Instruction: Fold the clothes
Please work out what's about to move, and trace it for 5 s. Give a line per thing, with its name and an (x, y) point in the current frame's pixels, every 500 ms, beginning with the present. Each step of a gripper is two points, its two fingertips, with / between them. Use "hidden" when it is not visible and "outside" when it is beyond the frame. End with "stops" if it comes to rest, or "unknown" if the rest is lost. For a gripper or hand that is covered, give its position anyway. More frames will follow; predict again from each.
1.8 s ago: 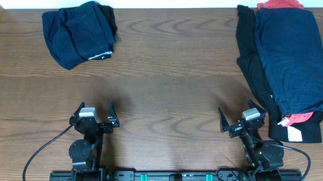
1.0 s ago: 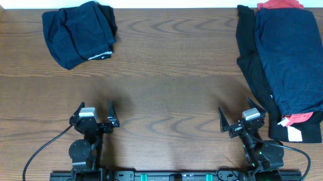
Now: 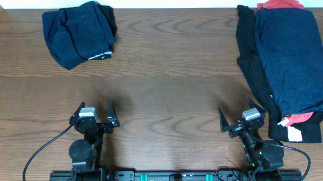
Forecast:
robot's left gripper: (85, 103)/(111, 101) (85, 103)/(111, 101) (85, 103)/(111, 101) (85, 103)/(111, 101) (87, 102)/(113, 101) (100, 97)/(125, 103) (103, 80)/(127, 85) (105, 74)/(129, 78) (112, 78)/(134, 80) stops
robot's right gripper: (219, 108)/(246, 98) (219, 108)/(246, 98) (219, 108)/(246, 98) (220, 108)/(246, 98) (219, 107)/(246, 97) (220, 105)/(248, 95) (223, 79)/(252, 68) (214, 61)/(237, 53) (270, 62)/(291, 73) (318, 92)/outside (315, 98)/outside

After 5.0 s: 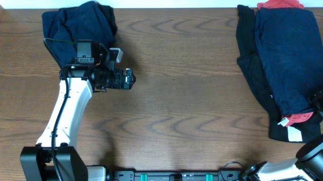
navy blue shorts: (291, 60) (291, 60) (277, 60) (242, 60) (207, 60) (195, 63) (188, 67) (182, 71) stops
robot's left gripper: (114, 78)/(135, 79) (114, 78)/(135, 79) (97, 72)/(121, 70) (72, 75)/(98, 69) (69, 77)/(94, 69) (68, 77)/(93, 70) (70, 78)/(94, 70) (76, 78)/(99, 70) stops
robot's right gripper: (315, 98)/outside (322, 104)/(322, 104) (297, 46)/(297, 46) (167, 60)/(167, 60) (139, 90)/(139, 90) (118, 112)/(127, 104) (159, 79)/(172, 71) (175, 83)/(187, 78) (177, 89)/(186, 85) (181, 88)/(181, 88) (176, 84)/(185, 80)

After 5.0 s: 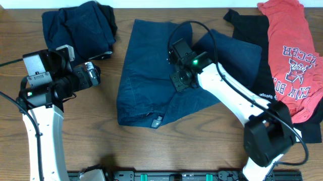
navy blue shorts: (181, 71) (181, 71) (181, 71) (181, 72) (182, 74) (186, 87) (186, 90) stops
robot's left gripper: (76, 77)/(99, 70) (76, 77)/(99, 69) (76, 77)/(99, 69) (76, 77)/(99, 69) (76, 77)/(99, 69) (76, 77)/(99, 69) (78, 79)/(102, 72) (85, 80)/(108, 74) (110, 87)/(130, 83) (110, 83)/(130, 79) (110, 81)/(130, 77)
robot's right gripper: (176, 84)/(185, 80) (176, 92)/(187, 87) (181, 91)/(182, 90) (187, 91)/(187, 91) (207, 116)/(207, 116) (192, 139)/(205, 134) (178, 107)/(190, 104) (183, 68)/(192, 65) (179, 63)/(189, 58) (168, 70)/(177, 64) (163, 73)/(171, 67)

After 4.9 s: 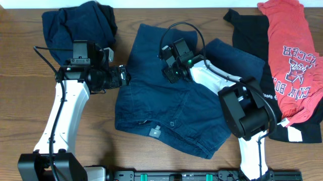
navy blue shorts: (186, 90) (194, 86) (201, 81) (208, 76) (208, 76) (207, 75) (198, 65) (191, 59) stops
robot's left gripper: (110, 81)/(130, 77) (109, 81)/(129, 77) (109, 81)/(129, 77) (120, 74)/(139, 72) (127, 73)/(143, 73) (140, 71)/(141, 71) (131, 33)/(131, 33) (113, 22)/(135, 23) (117, 50)/(140, 54) (128, 86)/(150, 90) (139, 95)/(158, 103)
robot's right gripper: (164, 75)/(172, 68) (173, 60)/(182, 56) (210, 49)/(222, 48) (205, 44)/(223, 43) (206, 36)/(226, 32) (206, 36)/(226, 32) (206, 36)/(226, 31) (206, 35)/(226, 30) (202, 45)/(226, 39) (215, 58)/(238, 56) (215, 60)/(238, 58)

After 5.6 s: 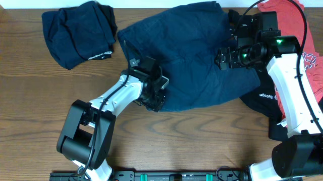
navy blue shorts: (189, 59) (183, 63) (177, 64) (172, 65) (171, 66) (171, 71) (169, 83) (167, 91) (167, 87) (157, 82) (151, 80)
robot's left gripper: (150, 101)/(161, 108) (145, 109)/(146, 109) (127, 94)/(127, 94) (114, 91)/(114, 91) (114, 90)/(114, 90) (113, 97)/(113, 97) (106, 113)/(106, 112) (106, 104)/(106, 104) (108, 85)/(108, 85) (98, 82)/(99, 82) (86, 86)/(90, 83)
robot's right gripper: (215, 60)/(238, 58) (217, 65)/(238, 64) (215, 85)/(234, 84) (213, 110)/(232, 111) (214, 117)/(221, 118) (224, 114)/(224, 114) (243, 111)/(243, 111) (245, 91)/(245, 91) (228, 65)/(228, 65) (211, 45)/(211, 45) (191, 42)/(196, 40)

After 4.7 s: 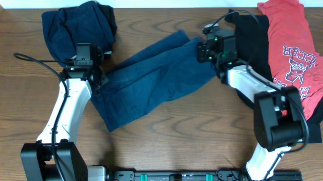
navy blue shorts: (152, 80) (149, 79) (149, 79) (148, 79) (147, 79) (151, 81) (162, 84) (177, 90) stops
robot's left gripper: (91, 84)/(92, 84) (76, 92)/(96, 77) (68, 91)/(90, 76) (77, 86)/(99, 72) (90, 77)/(113, 67) (93, 79)/(115, 69) (93, 80)/(115, 70) (93, 81)/(115, 71) (94, 78)/(118, 73) (107, 80)/(129, 79) (123, 81)/(129, 81)
robot's right gripper: (198, 44)/(198, 44) (183, 43)/(204, 38) (184, 53)/(204, 46) (177, 64)/(188, 58) (174, 75)/(185, 69) (173, 78)/(187, 71) (185, 84)/(205, 84) (198, 93)/(220, 96) (199, 79)/(223, 74) (205, 74)/(228, 68) (206, 73)/(227, 67)

